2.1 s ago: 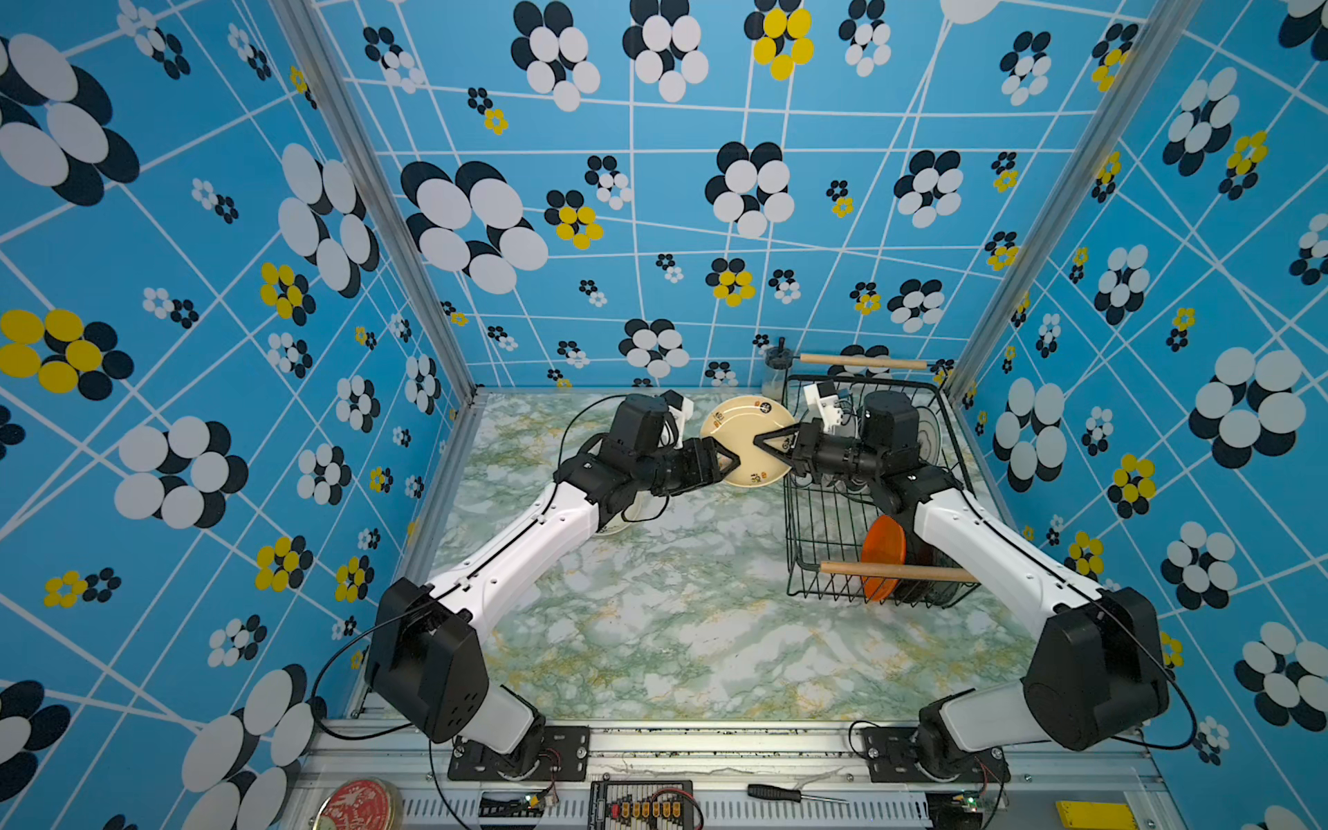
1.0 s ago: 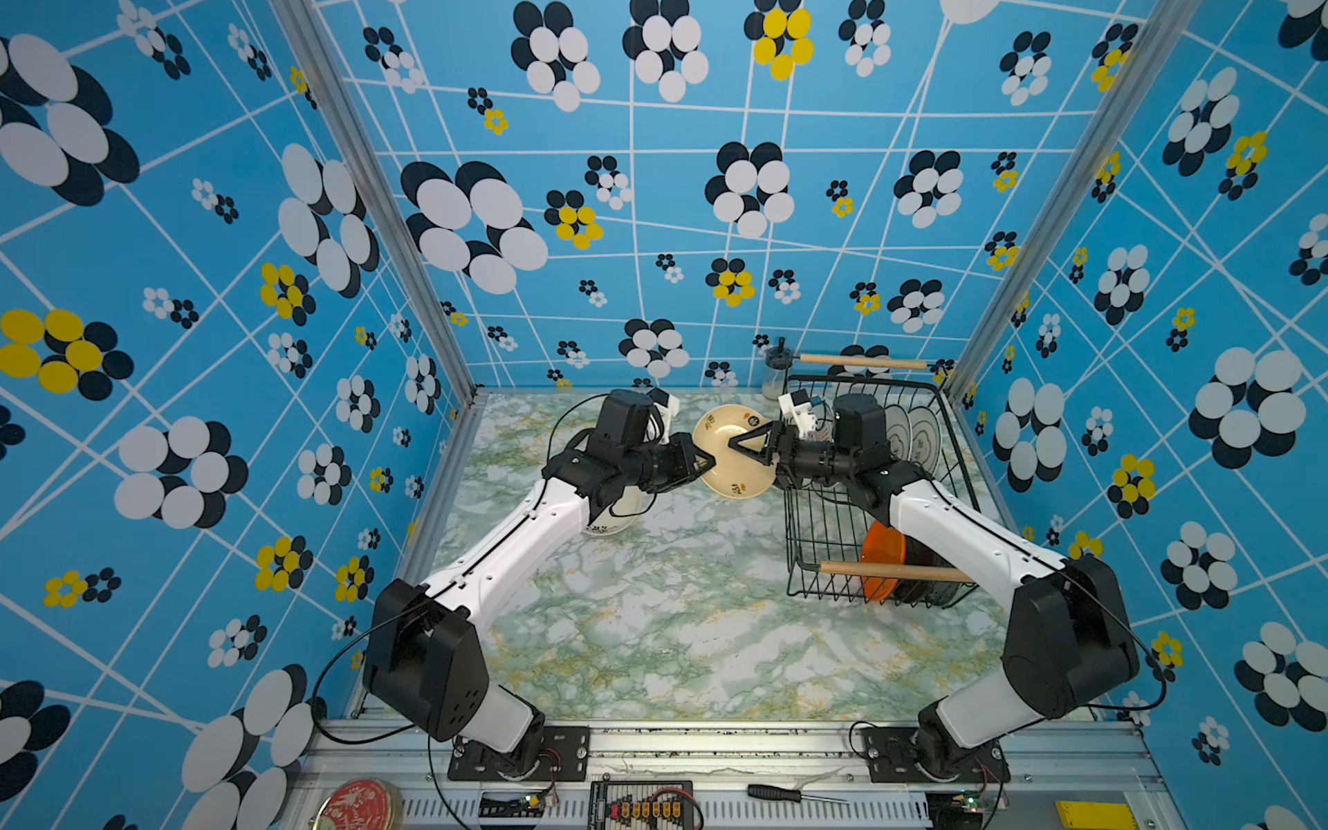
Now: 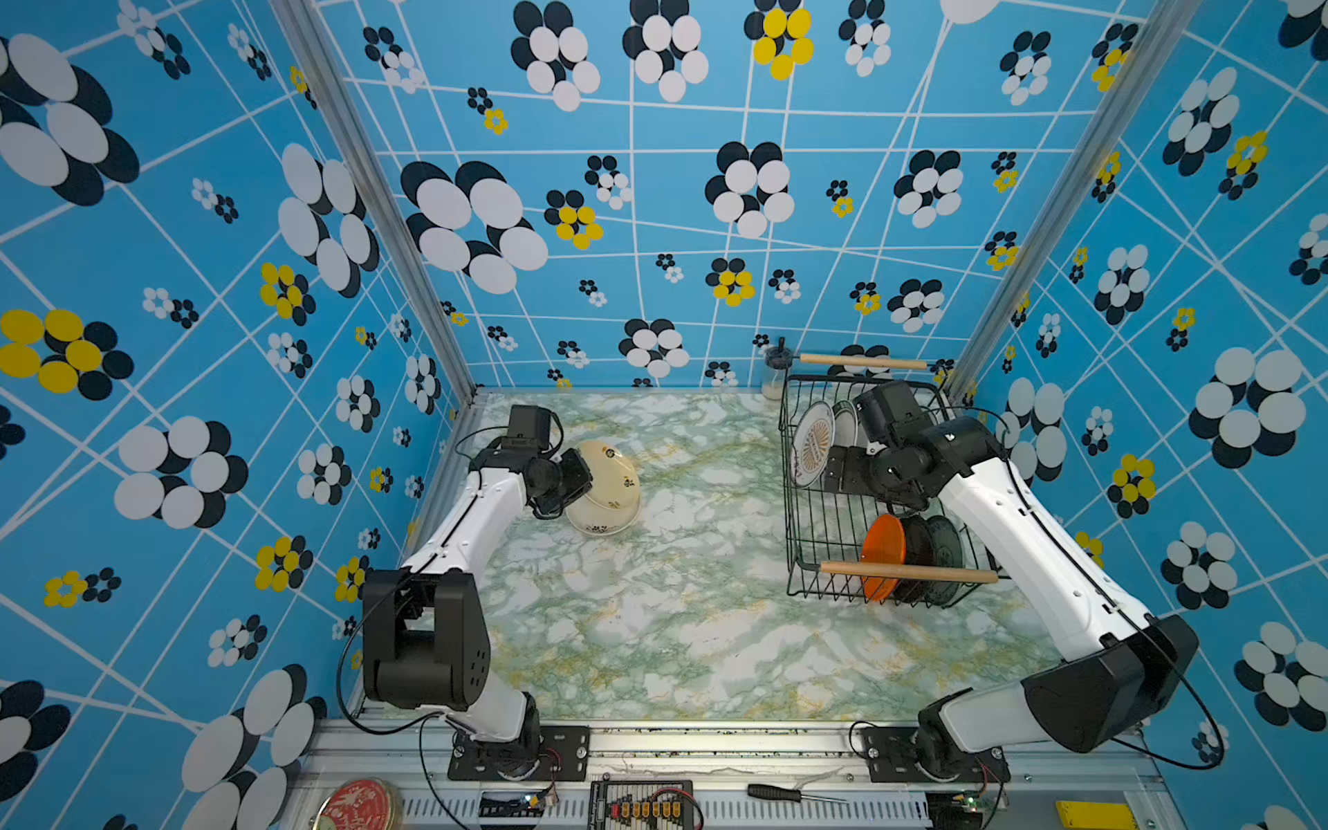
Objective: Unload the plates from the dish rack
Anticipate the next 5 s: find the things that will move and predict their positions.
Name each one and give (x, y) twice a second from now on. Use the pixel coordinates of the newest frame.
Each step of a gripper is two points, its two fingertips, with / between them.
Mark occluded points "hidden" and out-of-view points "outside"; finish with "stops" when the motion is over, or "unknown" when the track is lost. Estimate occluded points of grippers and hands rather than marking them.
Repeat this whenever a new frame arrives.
robot's left gripper: (584, 483)/(587, 481) (575, 494)/(578, 492) (575, 503)/(578, 501) (572, 511)/(579, 506) (569, 521)/(580, 512) (563, 522)/(584, 508) (559, 522)/(586, 507) (541, 497)/(577, 479) (574, 488)/(615, 475) (556, 485)/(602, 471) (543, 492)/(596, 474)
robot's right gripper: (830, 477)/(889, 489) (848, 502)/(909, 510) (844, 504)/(904, 513) (831, 502)/(889, 513) (832, 506)/(889, 517) (828, 511)/(885, 521) (835, 513)/(892, 522) (851, 518)/(910, 526) (855, 542)/(908, 550) (855, 550)/(894, 557) (867, 552)/(884, 555)

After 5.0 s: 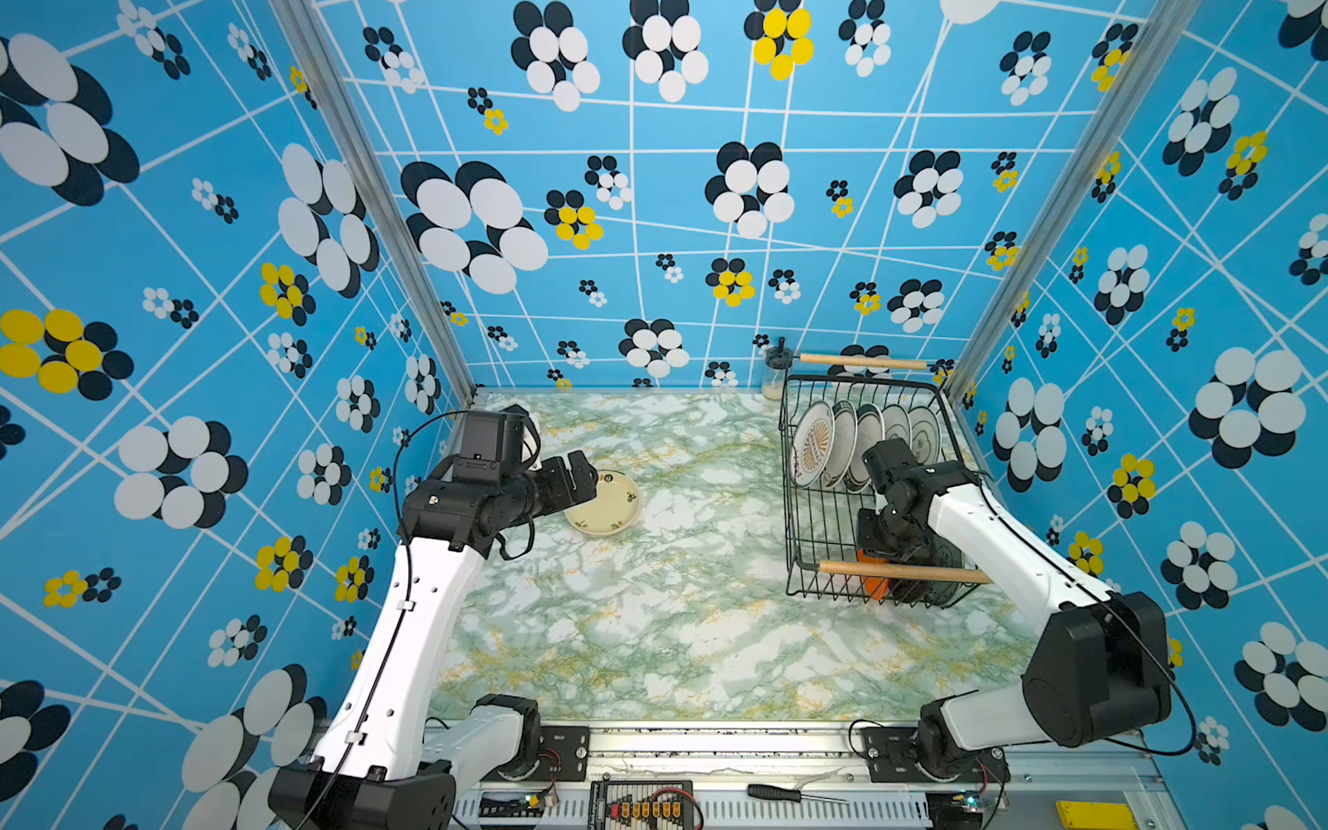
orange plate: (876, 558) (871, 529) (871, 485) (826, 442) (757, 452) (721, 454) (709, 454) (704, 457) (676, 464) (618, 473) (597, 489)
robot's left gripper: (543, 492)/(596, 474) (537, 493)/(591, 473) (525, 509)/(580, 486) (546, 500)/(594, 477) (624, 478)/(662, 460) (657, 474)/(692, 455) (681, 465)/(694, 458) (688, 460)/(689, 459) (644, 458)/(647, 456) (588, 470)/(590, 468) (570, 488)/(572, 486)
robot's right gripper: (867, 552)/(885, 555) (881, 544)/(888, 545) (888, 490)/(894, 491) (836, 452)/(841, 454) (767, 457)/(770, 460) (732, 461)/(734, 465) (716, 463)/(719, 467) (710, 460)/(719, 473) (712, 444)/(742, 465) (811, 466)/(870, 473) (839, 495)/(901, 501)

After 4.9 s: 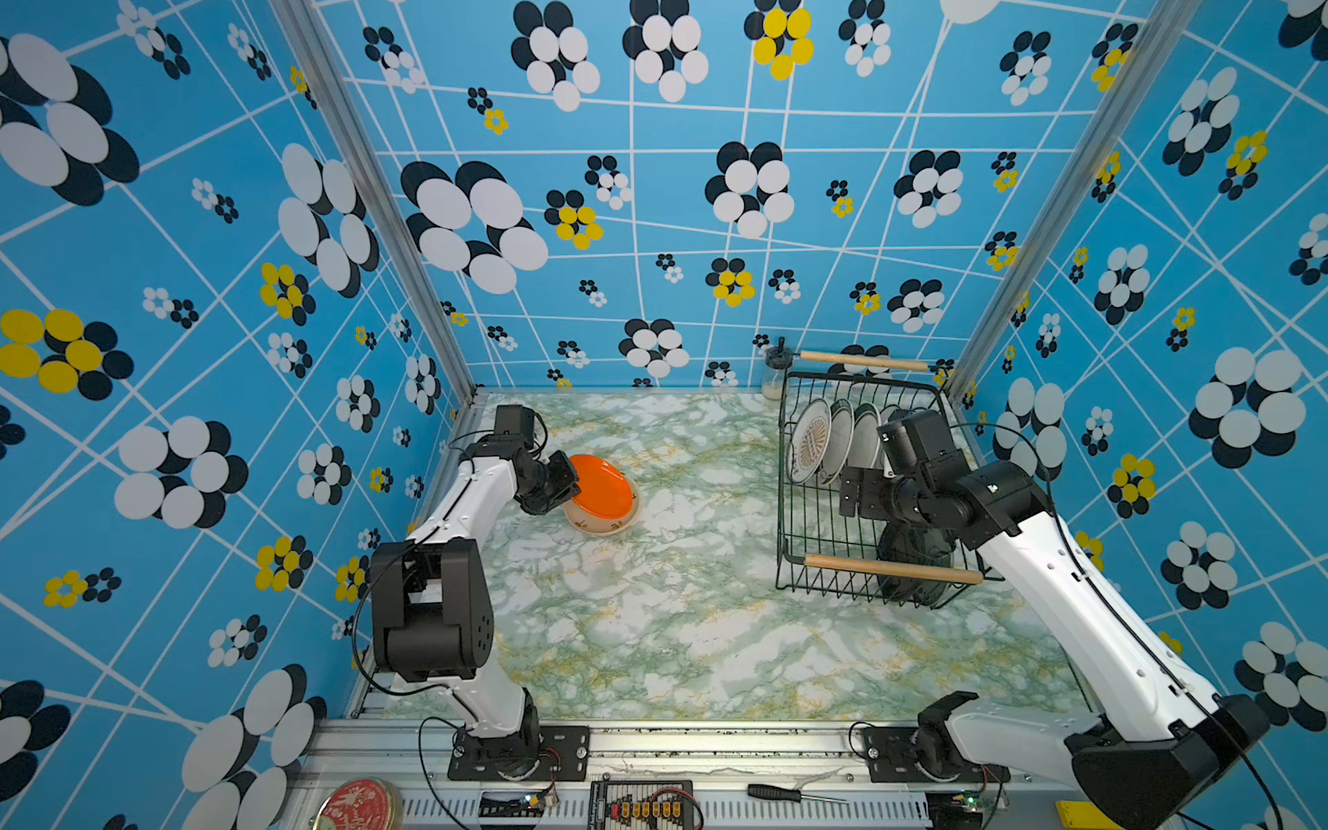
black plate: (899, 558) (899, 558) (899, 558) (899, 558) (899, 558) (899, 558) (899, 558) (898, 558) (895, 557) (891, 550) (893, 521)
robot's left gripper: (572, 487)/(575, 485) (567, 496)/(569, 494) (565, 502)/(571, 497) (555, 512)/(580, 494) (543, 521)/(584, 494) (527, 510)/(574, 482) (522, 521)/(572, 496) (533, 527)/(581, 501) (534, 526)/(582, 500) (538, 524)/(586, 498) (549, 523)/(595, 497)
robot's right gripper: (842, 491)/(904, 498) (834, 499)/(895, 504) (833, 502)/(893, 507) (833, 504)/(892, 510) (848, 507)/(909, 515) (886, 514)/(949, 528) (878, 534)/(930, 545) (881, 546)/(917, 554) (891, 555)/(909, 558) (900, 555)/(907, 556) (908, 530)/(915, 531)

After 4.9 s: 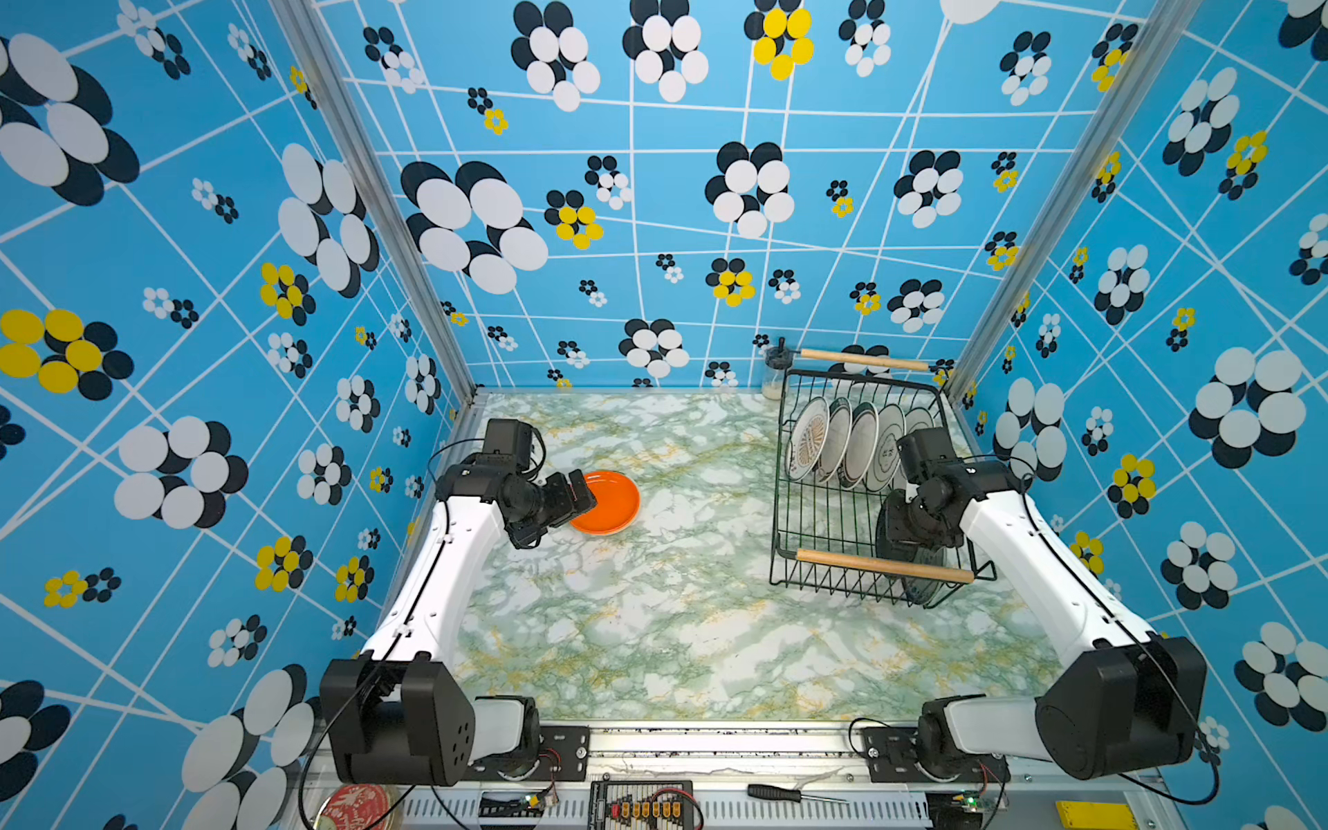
black plate: (894, 533) (890, 472) (869, 415) (793, 430) (761, 432) (754, 436) (747, 440) (740, 447) (687, 440) (635, 464) (615, 479)
robot's left gripper: (547, 524)/(593, 498) (562, 508)/(609, 485) (608, 484)/(650, 464) (661, 469)/(701, 451) (690, 464)/(726, 446) (709, 452)/(726, 442) (714, 444)/(719, 440) (715, 450)/(717, 449) (664, 443)/(667, 441) (605, 473)/(607, 471) (584, 490)/(587, 488)
robot's right gripper: (907, 535)/(913, 536) (922, 488)/(929, 489) (875, 423)/(879, 425) (800, 435)/(802, 439) (768, 440)/(770, 443) (753, 445)/(754, 449) (747, 444)/(748, 447) (738, 441)/(744, 460) (748, 444)/(776, 473) (867, 484)/(929, 504) (909, 508)/(978, 525)

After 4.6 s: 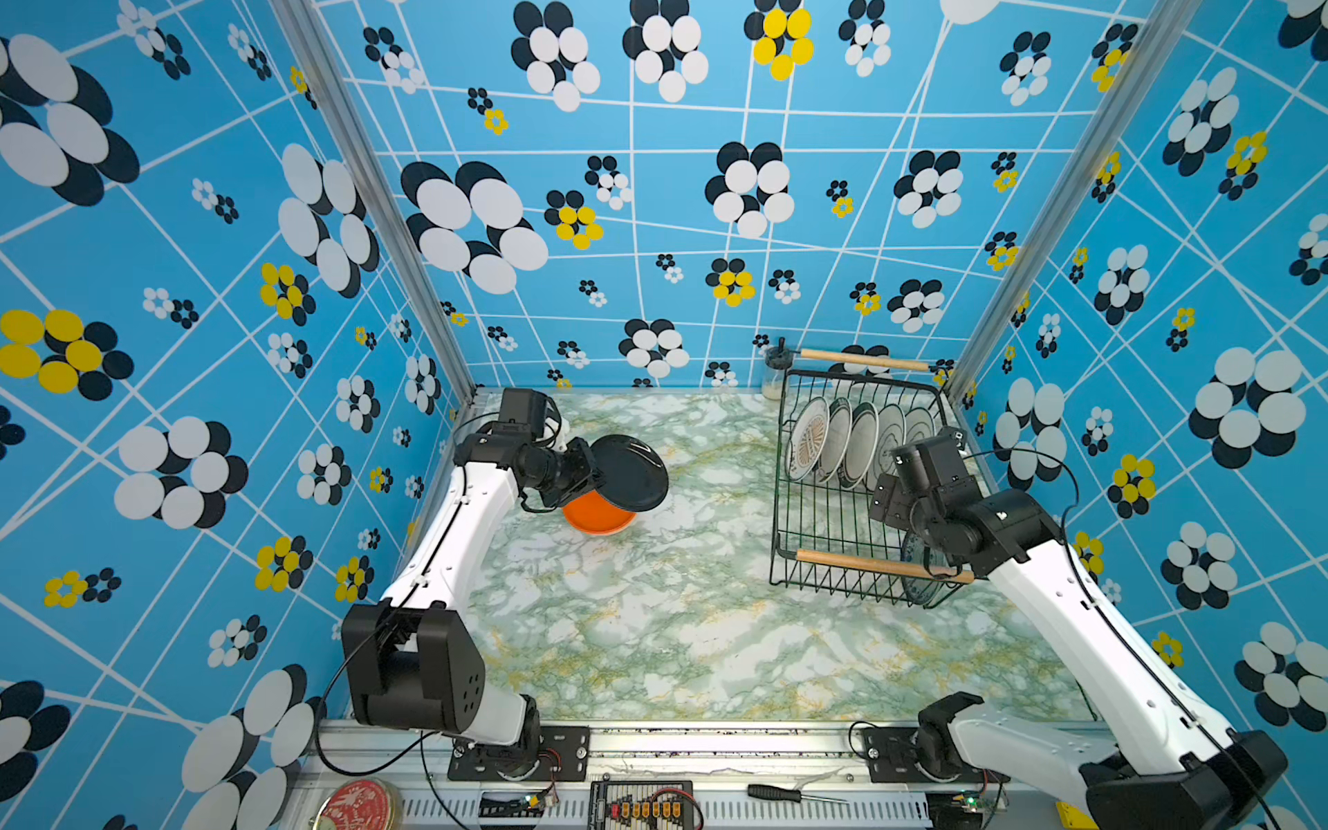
black plate: (625, 471) (613, 481) (601, 490) stops
robot's left gripper: (601, 477)/(603, 475) (580, 493)/(582, 492) (569, 500)/(572, 499) (569, 497)/(571, 495) (569, 497)/(574, 494) (564, 500)/(576, 492) (561, 503)/(583, 490) (564, 505)/(591, 491) (549, 507)/(594, 488) (531, 498)/(581, 477) (538, 503)/(586, 478)
robot's right gripper: (886, 494)/(950, 513) (909, 509)/(978, 525) (908, 511)/(976, 526) (900, 513)/(967, 527) (895, 514)/(962, 528) (895, 515)/(962, 528) (897, 515)/(964, 529) (901, 517)/(968, 532) (897, 519)/(964, 533) (898, 532)/(963, 543) (897, 538)/(953, 547)

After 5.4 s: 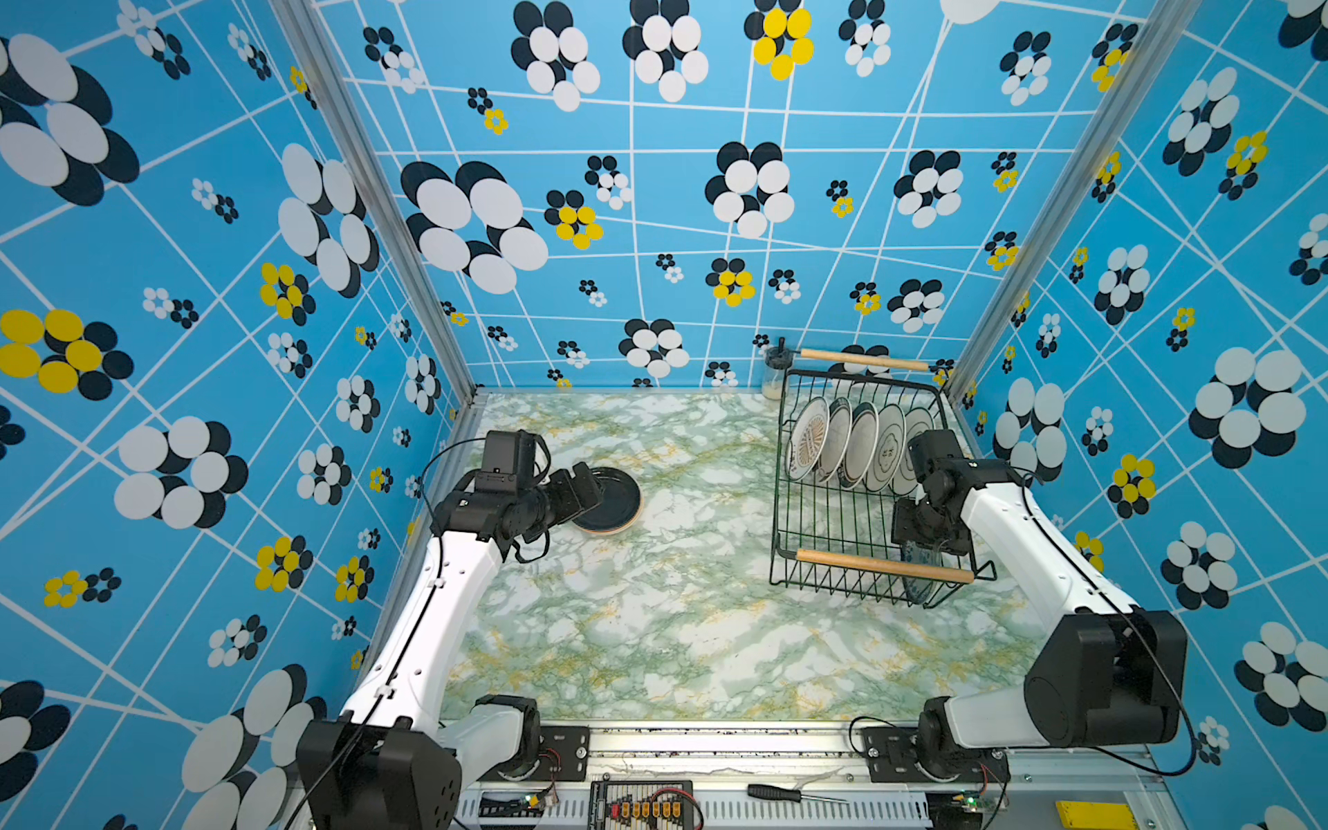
blue-green patterned plate: (923, 560) (923, 560) (913, 558) (923, 527) (938, 434) (811, 425) (761, 434) (735, 442) (732, 445) (711, 446) (638, 458)
robot's left gripper: (555, 509)/(600, 483) (540, 500)/(588, 474) (545, 498)/(592, 473) (552, 492)/(599, 469) (592, 484)/(635, 466) (664, 462)/(704, 449) (684, 460)/(722, 445) (701, 455)/(720, 445) (709, 449)/(713, 446) (698, 451)/(701, 449) (612, 456)/(615, 454)
robot's right gripper: (901, 539)/(939, 545) (915, 548)/(932, 550) (925, 551)/(930, 552) (937, 521)/(943, 522) (951, 435)/(957, 437) (825, 426)/(827, 429) (773, 435)/(775, 438) (745, 443)/(746, 447) (741, 445)/(744, 451) (734, 441)/(744, 458) (760, 443)/(798, 463)

